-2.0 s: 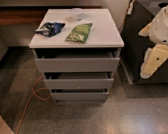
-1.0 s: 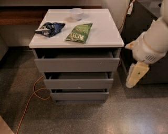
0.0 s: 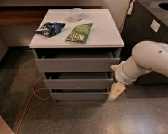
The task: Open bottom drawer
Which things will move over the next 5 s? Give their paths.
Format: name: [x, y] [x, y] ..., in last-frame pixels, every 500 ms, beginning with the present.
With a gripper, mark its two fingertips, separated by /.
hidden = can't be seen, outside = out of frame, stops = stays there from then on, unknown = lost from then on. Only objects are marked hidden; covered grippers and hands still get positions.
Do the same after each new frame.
robot gripper with yellow fingers: [111, 67]/[110, 99] [106, 71]/[104, 101] [104, 71]/[102, 100] [102, 73]/[100, 100] [99, 76]/[97, 101] [96, 80]/[95, 104] [94, 84]/[93, 107] [92, 86]/[92, 109] [91, 88]/[91, 109] [90, 90]/[92, 111] [90, 91]/[92, 112]

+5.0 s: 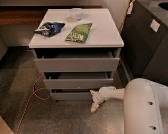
gray drawer: [80, 93] [80, 93] [80, 93] [80, 93] [80, 93] [80, 93] [80, 94] [79, 95] [79, 97] [79, 98] [78, 99]
robot gripper with yellow fingers: [90, 91]/[92, 112] [90, 91]/[92, 111] [90, 91]/[92, 111] [90, 90]/[92, 109] [90, 90]/[91, 108] [90, 91]/[90, 104] [90, 93]/[90, 99] [90, 95]/[90, 100] [89, 99]/[89, 103] [89, 100]/[89, 104] [88, 102]/[88, 106]

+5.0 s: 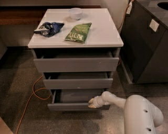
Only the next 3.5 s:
gray drawer: [78, 99] [78, 100] [78, 100] [79, 101] [79, 103] [79, 105] [79, 107] [79, 107]
robot gripper with yellow fingers: [88, 102]/[88, 106] [88, 103]/[88, 107] [88, 104]/[88, 108] [88, 105]/[88, 110] [88, 109]/[88, 113] [88, 113]/[88, 117] [88, 116]/[88, 120] [88, 117]/[88, 122]

